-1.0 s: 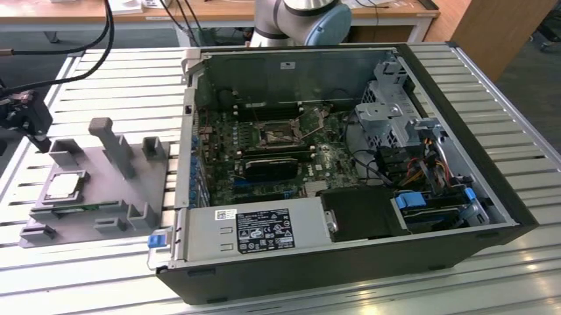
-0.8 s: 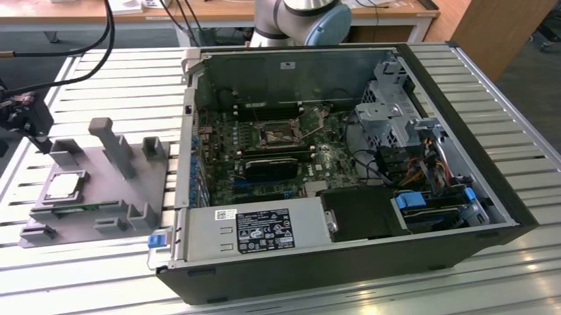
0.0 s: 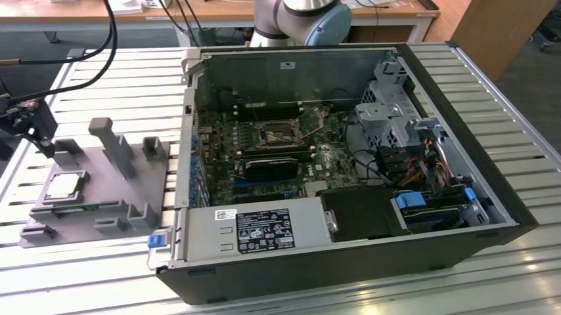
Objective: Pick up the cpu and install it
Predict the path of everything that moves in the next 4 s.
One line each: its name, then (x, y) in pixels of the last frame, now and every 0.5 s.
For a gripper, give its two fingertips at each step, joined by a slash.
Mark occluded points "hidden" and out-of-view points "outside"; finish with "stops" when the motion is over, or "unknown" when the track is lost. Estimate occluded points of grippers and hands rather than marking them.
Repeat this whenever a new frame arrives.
gripper: (57, 168)/(19, 171) (58, 168)/(19, 171) (58, 168)/(19, 171) (59, 170)/(21, 173) (60, 171)/(22, 174) (61, 172)/(23, 176) (63, 174)/(25, 178) stops

